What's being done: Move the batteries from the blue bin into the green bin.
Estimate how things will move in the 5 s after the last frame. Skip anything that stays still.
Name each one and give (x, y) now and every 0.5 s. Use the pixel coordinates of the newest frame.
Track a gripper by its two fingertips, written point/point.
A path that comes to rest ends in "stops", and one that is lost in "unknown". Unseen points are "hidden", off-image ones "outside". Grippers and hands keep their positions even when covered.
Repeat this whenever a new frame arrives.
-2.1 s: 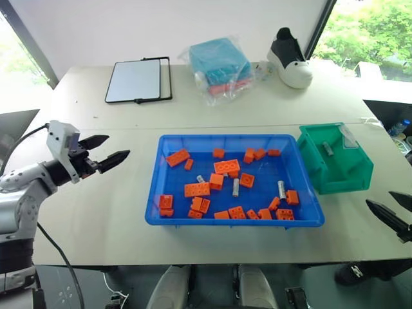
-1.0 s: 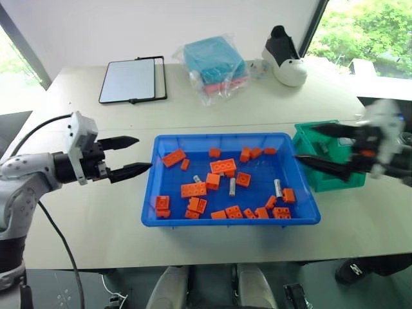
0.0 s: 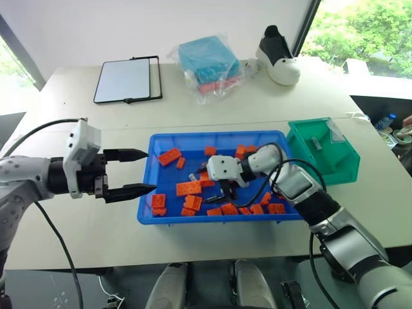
silver battery: (194, 179) (193, 179) (194, 181) (196, 181) (199, 180) (202, 178) (199, 178) (189, 180) (288, 130) (318, 167) hidden
long orange brick: (189, 188) (188, 188) (185, 187) (179, 184) (175, 176) (170, 169) stops
rounded orange block: (207, 179) (210, 180) (211, 182) hidden hidden (218, 178) (218, 184) (217, 198) stops
left gripper: (149, 155)/(157, 187) (148, 151)/(157, 183) (149, 147)/(158, 178) (152, 146)/(160, 176) (154, 145)/(162, 175) (156, 145)/(163, 175) (157, 145)/(165, 174) (155, 145)/(164, 174) (161, 144)/(168, 173) (169, 140)/(175, 169) (165, 144)/(172, 173)
right gripper: (195, 172)/(202, 201) (190, 171)/(196, 196) (190, 177)/(195, 193) (191, 175)/(193, 190) (197, 169)/(193, 187) (204, 163)/(194, 184) (202, 167)/(193, 184) (194, 181)/(192, 185) (294, 126)/(287, 133) (311, 132)/(292, 152) (224, 133)/(220, 160)

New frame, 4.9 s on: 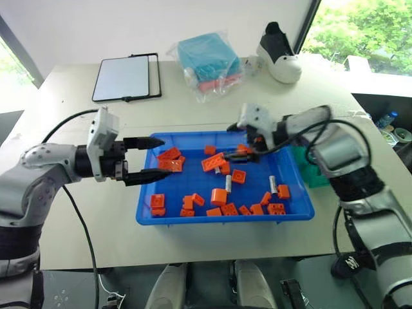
silver battery: (216, 167) (214, 167) (213, 165) hidden (212, 164) (212, 165) (199, 164) (320, 129) hidden hidden hidden
long orange brick: (214, 162) (211, 162) (204, 156) (172, 184) stops
rounded orange block: (219, 197) (217, 196) (215, 195) (217, 195) (215, 195) (215, 195) (214, 196) (216, 196) (214, 197) stops
small orange brick: (225, 168) (223, 167) (221, 167) hidden (222, 166) (222, 167) (220, 176) stops
left gripper: (165, 143)/(173, 172) (163, 147)/(172, 178) (155, 148)/(167, 174) (154, 140)/(165, 165) (160, 142)/(171, 166) (163, 140)/(174, 165) (162, 140)/(174, 165) (166, 138)/(177, 162) (167, 138)/(178, 162) (167, 139)/(177, 163) (164, 138)/(175, 163)
right gripper: (227, 129)/(222, 157) (212, 147)/(214, 173) (210, 148)/(208, 162) (189, 162)/(176, 174) (213, 156)/(204, 169) (209, 159)/(203, 169) (203, 164)/(201, 169) (323, 130)/(317, 136) (297, 152)/(286, 160) (260, 171)/(245, 180) (234, 182)/(219, 190)

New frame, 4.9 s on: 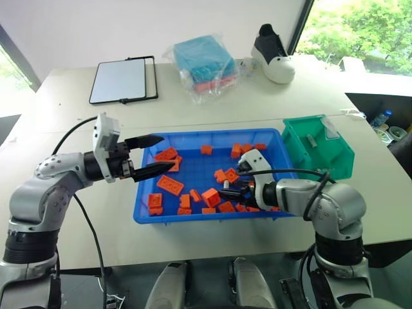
silver battery: (319, 171) (319, 171) (319, 170) (320, 170) (322, 170) (322, 171) (320, 171) (318, 172) (317, 172) (321, 173) (327, 173)
silver battery: (226, 188) (230, 181) (286, 155) hidden (324, 159) (324, 159) (322, 160) (320, 161) (319, 162) (322, 162) (329, 162)
silver battery: hidden hidden (267, 182) (268, 182) (268, 182) (268, 182) (266, 181) (263, 181) (251, 182) (263, 170) (326, 120)
orange block: hidden hidden (277, 189) (278, 189) (278, 189) hidden hidden hidden (280, 206) (283, 207) (287, 209)
left gripper: (164, 138)/(175, 164) (164, 137)/(175, 162) (168, 134)/(179, 159) (173, 134)/(183, 158) (174, 135)/(184, 159) (171, 135)/(182, 160) (170, 135)/(182, 159) (170, 134)/(182, 159) (170, 133)/(182, 158) (170, 133)/(181, 158) (169, 130)/(180, 155)
right gripper: (234, 183)/(218, 192) (234, 178)/(226, 183) (287, 149)/(281, 152) (304, 131)/(287, 138) (269, 157)/(257, 170) (257, 168)/(252, 180) (253, 172)/(250, 184) (251, 170)/(249, 185) (247, 167)/(244, 182) (262, 167)/(260, 174) (326, 122)/(322, 130)

